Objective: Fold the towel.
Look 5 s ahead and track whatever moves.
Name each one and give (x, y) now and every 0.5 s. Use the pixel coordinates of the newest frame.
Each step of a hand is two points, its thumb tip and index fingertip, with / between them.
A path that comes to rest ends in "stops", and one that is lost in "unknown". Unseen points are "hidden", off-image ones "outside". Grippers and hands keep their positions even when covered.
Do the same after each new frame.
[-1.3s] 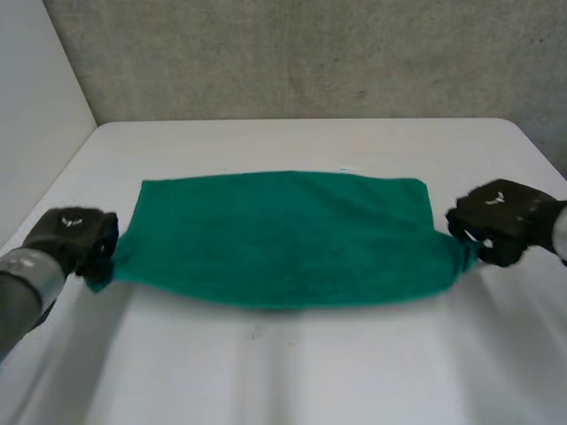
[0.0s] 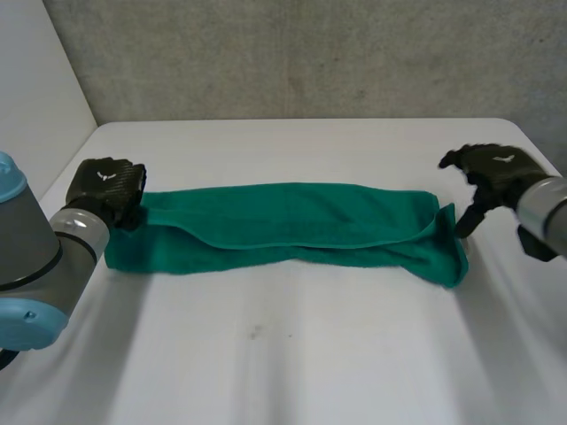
green towel: (289, 229) (290, 243) (290, 256) (292, 139) (288, 104) (284, 222) (301, 256) (306, 254) (306, 250) (325, 250) (349, 256)
left robot hand: (133, 224)/(141, 212) (116, 252)/(125, 239) (98, 281)/(108, 266) outside (112, 173)/(119, 160) (100, 282)/(111, 268) (111, 254)/(120, 240) (123, 243)/(132, 210) (134, 250)/(142, 192) (140, 256)/(148, 182) (138, 259)/(147, 184)
right robot hand: (459, 234)/(440, 166) (474, 268)/(443, 214) (488, 302)/(445, 262) outside (460, 178)/(447, 162) (482, 266)/(451, 241) (477, 243)/(452, 220) (478, 242)/(457, 216) (483, 259)/(464, 226) (506, 247)/(488, 215) (479, 221)/(459, 197)

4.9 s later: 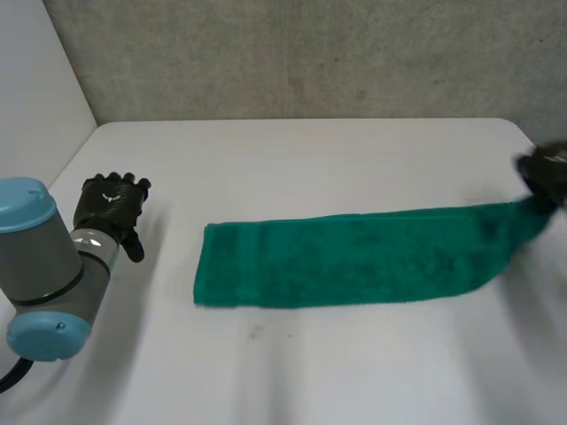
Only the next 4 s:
green towel: (363, 255) (291, 259) (283, 260) (274, 267) (256, 273) (256, 275) (254, 279) stops
left robot hand: (138, 259)/(147, 184) (137, 259)/(148, 182) (202, 267)/(218, 185) (196, 317)/(216, 237) (172, 265)/(180, 180) (240, 272)/(246, 191) (208, 299)/(214, 222) (158, 162)/(160, 65) (136, 149)/(137, 44)
right robot hand: (544, 205)/(526, 182) (221, 287)/(189, 260) (323, 260)/(284, 205) (353, 236)/(331, 197) (244, 302)/(213, 265) (301, 277)/(271, 207) (328, 271)/(311, 201) (452, 140)/(459, 44) (455, 142)/(456, 45)

